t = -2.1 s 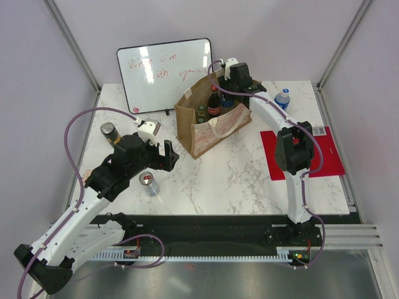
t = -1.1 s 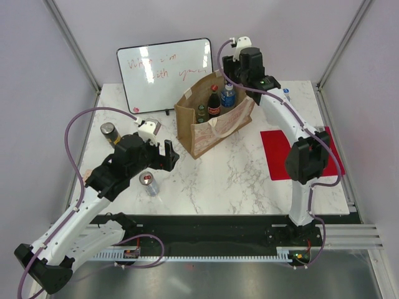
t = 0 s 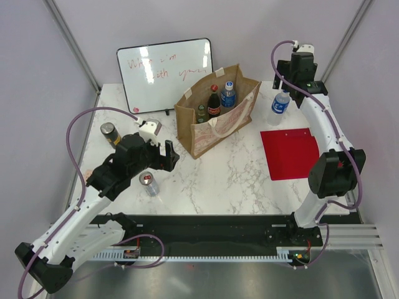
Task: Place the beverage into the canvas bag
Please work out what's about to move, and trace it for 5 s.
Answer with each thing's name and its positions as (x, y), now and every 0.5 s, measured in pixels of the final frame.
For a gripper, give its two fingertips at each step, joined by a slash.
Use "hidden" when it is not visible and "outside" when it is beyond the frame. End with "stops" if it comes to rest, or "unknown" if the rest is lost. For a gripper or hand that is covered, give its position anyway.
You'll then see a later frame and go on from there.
blue-label water bottle: (279, 107) (279, 107) (278, 108) (280, 98) (254, 69) (243, 80) (242, 84) (240, 88) (237, 95) (237, 98) (237, 100)
robot's right gripper: (280, 83)/(301, 85) (273, 98)/(292, 99) (276, 101)/(286, 102) (283, 89)/(297, 90) (255, 59)/(271, 56) (244, 68)/(258, 65) (240, 76)/(253, 72) (237, 77)/(249, 73) (233, 86)/(245, 82) (233, 94)/(244, 91) (234, 94)/(247, 91)

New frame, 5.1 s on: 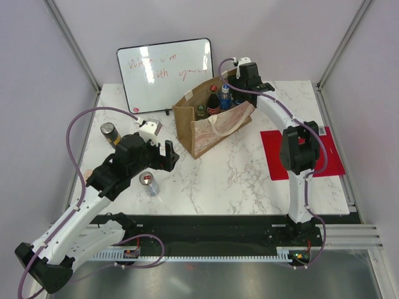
robot's left gripper: (158, 150)/(178, 156) (158, 150)/(178, 156) (155, 149)/(175, 154) (142, 142)/(163, 146) (114, 143)/(136, 147) (104, 147)/(124, 151) (103, 150)/(123, 154) (105, 150)/(125, 153) (108, 151)/(128, 153) (112, 151)/(131, 152) (143, 148)/(164, 147)
robot's right gripper: (234, 94)/(248, 91) (237, 74)/(253, 71) (235, 63)/(252, 60) (209, 120)/(223, 113) (163, 164)/(176, 150) (143, 185)/(155, 168) (140, 187)/(151, 170) (142, 186)/(151, 174) (141, 186)/(150, 172) (149, 184)/(157, 173) (178, 174)/(189, 163)

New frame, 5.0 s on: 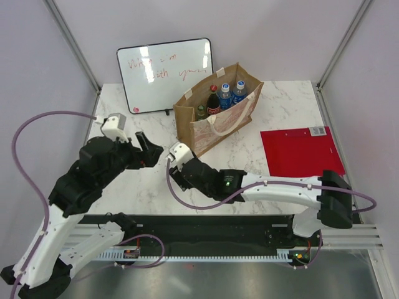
silver can: hidden hidden (200, 128) (216, 99) (230, 99) (236, 104) (236, 106) hidden hidden (235, 111) (235, 111)
robot's left gripper: (141, 149)/(162, 148) (158, 141)/(179, 141) (156, 146)/(176, 148) (159, 147)/(178, 150) (160, 147)/(179, 151) (160, 148)/(179, 151) (160, 148)/(179, 151) (160, 148)/(179, 151) (158, 147)/(178, 150) (155, 146)/(175, 148) (152, 145)/(172, 147)
robot's right gripper: (176, 175)/(187, 164) (193, 157)/(206, 147) (191, 114)/(205, 105) (211, 84)/(226, 78) (224, 92)/(237, 86) (232, 94)/(245, 90) (232, 94)/(245, 91) (233, 101)/(245, 99) (232, 104)/(244, 102) (232, 102)/(247, 99) (234, 86)/(251, 84)

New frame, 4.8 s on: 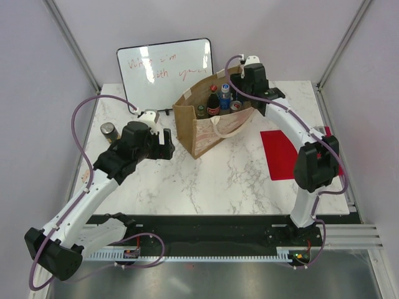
black and yellow can: (112, 136) (112, 136) (112, 136) (112, 136) (112, 136) (112, 136) (114, 135) (136, 128) (155, 98) (193, 90) (212, 95)
robot's left gripper: (153, 145)/(173, 147) (150, 144)/(171, 145) (118, 134)/(138, 125) (103, 144)/(121, 131) (102, 135)/(118, 124) (105, 136)/(116, 128) (105, 134)/(117, 127) (124, 128)/(138, 124) (140, 92)/(157, 90) (181, 77)/(196, 78) (202, 82)/(216, 84)
robot's right gripper: (233, 93)/(249, 92) (232, 82)/(254, 80) (237, 126)/(257, 121) (228, 138)/(246, 128) (228, 138)/(247, 128) (227, 139)/(246, 128) (225, 139)/(244, 129) (225, 139)/(244, 129) (232, 131)/(253, 126) (237, 112)/(256, 123) (231, 109)/(247, 121)

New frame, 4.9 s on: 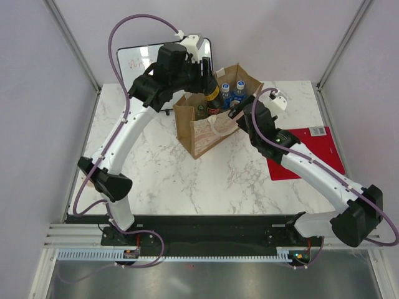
black and yellow can: (212, 93) (213, 100) (213, 107) (215, 112) (216, 116) hidden hidden hidden (215, 120) stops
robot's left gripper: (201, 81)/(215, 83) (205, 88)/(219, 90) (207, 105)/(220, 108) (209, 107)/(222, 109) (211, 111)/(224, 113) (211, 116)/(223, 119) (212, 116)/(225, 119) (210, 116)/(227, 120) (208, 112)/(228, 115) (195, 97)/(217, 99) (166, 129)/(188, 134)
robot's right gripper: (234, 107)/(249, 120) (228, 109)/(241, 118) (228, 107)/(242, 117) (234, 116)/(234, 116) (233, 116)/(233, 116) (232, 116)/(232, 116) (232, 116)/(232, 116) (232, 116)/(232, 116) (233, 117)/(233, 117) (223, 109)/(240, 116) (231, 125)/(252, 126)

